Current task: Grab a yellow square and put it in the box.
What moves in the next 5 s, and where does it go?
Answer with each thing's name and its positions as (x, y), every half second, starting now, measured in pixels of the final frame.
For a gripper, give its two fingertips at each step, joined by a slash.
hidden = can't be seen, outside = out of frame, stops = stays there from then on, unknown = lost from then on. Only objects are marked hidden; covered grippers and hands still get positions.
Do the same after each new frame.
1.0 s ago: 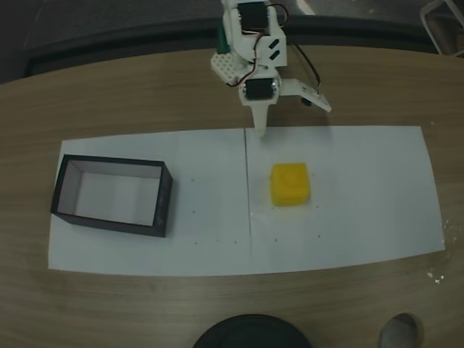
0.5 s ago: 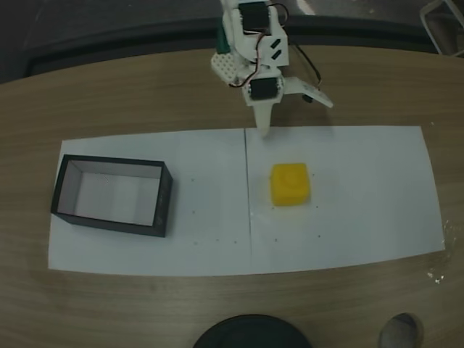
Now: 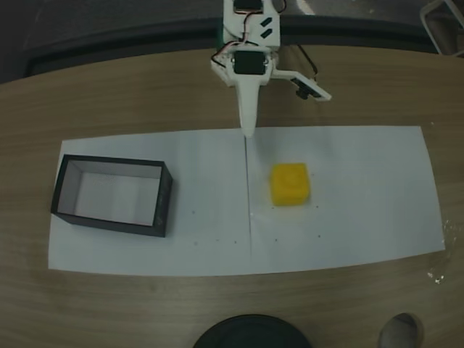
yellow cube: (290, 184) (290, 184) (290, 184) (290, 184) (220, 189) (124, 174) (87, 173) (97, 183) (107, 190) stops
white robot gripper: (249, 137)/(249, 133) (264, 159)/(261, 146) (279, 181)/(274, 159) (294, 202)/(286, 173) (212, 203)/(219, 179) (109, 178)/(127, 163) (69, 174)/(92, 161) (131, 166)/(147, 152) (226, 128)/(229, 116) (281, 53)/(277, 49) (269, 69)/(268, 65)

